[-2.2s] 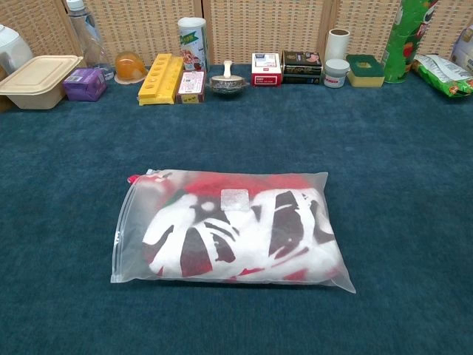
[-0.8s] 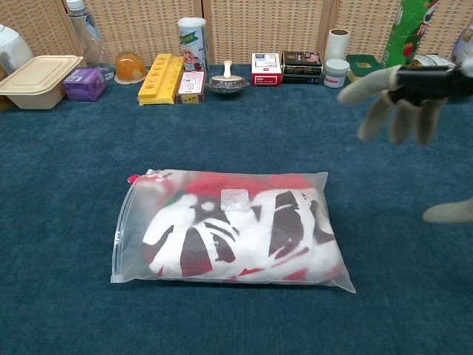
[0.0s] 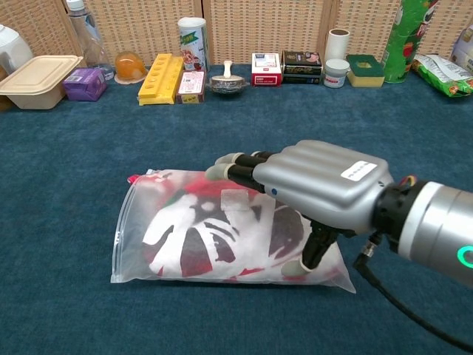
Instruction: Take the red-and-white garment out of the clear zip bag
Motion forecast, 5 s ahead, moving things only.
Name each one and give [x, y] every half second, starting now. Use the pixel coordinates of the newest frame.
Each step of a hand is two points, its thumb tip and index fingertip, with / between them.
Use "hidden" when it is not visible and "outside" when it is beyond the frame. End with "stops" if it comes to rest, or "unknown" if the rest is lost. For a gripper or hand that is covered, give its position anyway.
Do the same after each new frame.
clear zip bag: [229, 228] [227, 212] [228, 213] [226, 214] [220, 213] [208, 205] [211, 187] [210, 183] [210, 182] [214, 184] [215, 182]
red-and-white garment: [236, 227] [235, 209] [236, 209] [234, 211] [227, 211] [214, 206] [215, 189] [214, 186] [215, 186] [218, 188] [219, 186]
left robot hand: outside outside outside outside outside outside outside [27, 146]/[69, 109] [53, 156]/[96, 121] [79, 155]/[132, 108] [102, 157]/[154, 100]
right robot hand: [282, 271]/[206, 175] [285, 214]/[215, 138] [291, 213]/[212, 151] [275, 221]/[201, 171] [253, 223]/[200, 181] [230, 221]/[219, 182] [232, 207]/[224, 159] [233, 206]/[226, 155] [235, 207]/[228, 154] [238, 210]/[231, 155] [237, 207]/[232, 151]

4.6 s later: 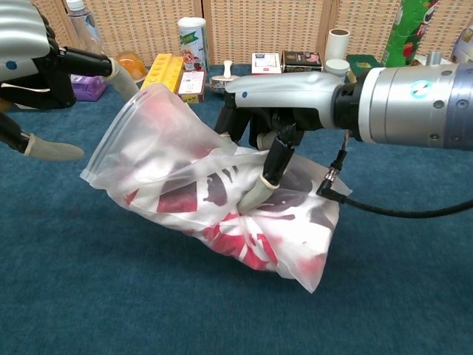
clear zip bag: [215, 185] [215, 182] [217, 179] [224, 180] [229, 174] [237, 164] [234, 169] [231, 186] [232, 191] [239, 186] [245, 183]
red-and-white garment: [219, 189] [219, 186] [221, 184] [226, 186] [229, 180] [237, 173] [233, 177] [229, 191] [231, 195] [238, 188] [243, 184]
left robot hand: [84, 154]/[138, 104] [107, 158]/[159, 99] [127, 163]/[176, 96] [145, 169]/[188, 107] [160, 172]/[189, 122] [174, 170]/[190, 122] [171, 174]/[188, 128] [167, 181]/[184, 144] [172, 189]/[187, 158] [182, 188]/[192, 162] [189, 180]/[199, 157]
right robot hand: [239, 210]/[232, 155] [237, 206]/[232, 150] [237, 204]/[233, 147] [236, 201]/[234, 143] [233, 188]/[235, 132] [236, 175]/[240, 122] [238, 182]/[244, 132] [230, 195]/[240, 151] [240, 197]/[243, 162] [265, 175]/[245, 120] [313, 149]/[271, 83]

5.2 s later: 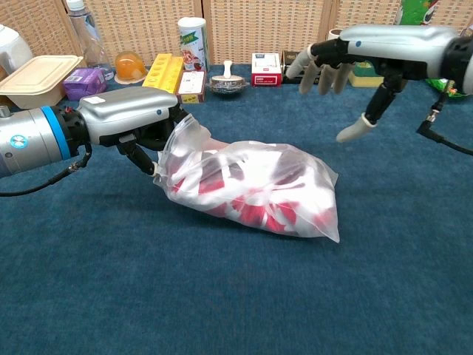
clear zip bag: [245, 183] [248, 185] [252, 184] [256, 185] [257, 185] [257, 186] [258, 187] [260, 187] [260, 190] [260, 194] [262, 195]
red-and-white garment: [244, 185] [246, 186] [250, 185] [255, 186] [255, 187] [254, 188] [255, 188] [256, 187] [256, 190] [255, 194] [254, 193]
left robot hand: [191, 176]/[202, 154] [194, 175]/[205, 154] [198, 170]/[208, 150] [202, 170]/[211, 153] [202, 171]/[211, 154] [202, 174]/[211, 156] [201, 175]/[210, 158] [202, 176]/[210, 159] [204, 177]/[211, 160] [201, 177]/[208, 160] [192, 175]/[200, 158]
right robot hand: [337, 139]/[288, 75] [408, 180]/[353, 135] [421, 208]/[371, 174] [403, 227]/[353, 199] [377, 229]/[329, 207] [356, 237]/[315, 224] [354, 232]/[321, 221] [358, 222]/[329, 215] [345, 221]/[328, 221] [341, 227]/[329, 230] [351, 229]/[338, 232]

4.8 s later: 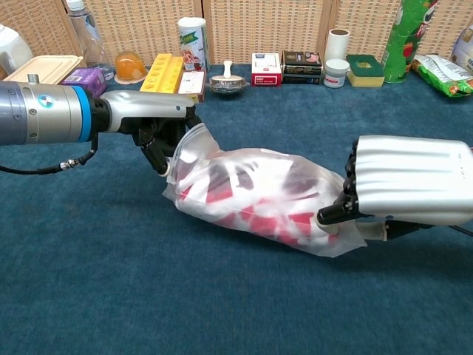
clear zip bag: [261, 196] [263, 195] [265, 192] [273, 189] [293, 185] [323, 174] [344, 163] [331, 150] [339, 140] [345, 157] [345, 170]
red-and-white garment: [254, 195] [253, 191] [250, 186] [241, 181] [218, 176] [169, 161] [127, 151] [112, 179] [106, 203] [103, 211] [103, 211]
left robot hand: [196, 177]/[204, 160] [187, 171]/[194, 157] [177, 166]/[181, 153] [161, 162]/[162, 148] [136, 152]/[137, 138] [83, 130]/[86, 117] [37, 110]/[42, 96] [6, 98]/[43, 37] outside outside outside
right robot hand: [347, 229]/[334, 232] [358, 230]/[345, 232] [365, 226]/[353, 227] [373, 215]/[362, 215] [392, 202]/[381, 203] [422, 178]/[411, 181] [446, 155]/[435, 158] [448, 182]/[406, 129] [464, 170]/[414, 76] outside outside

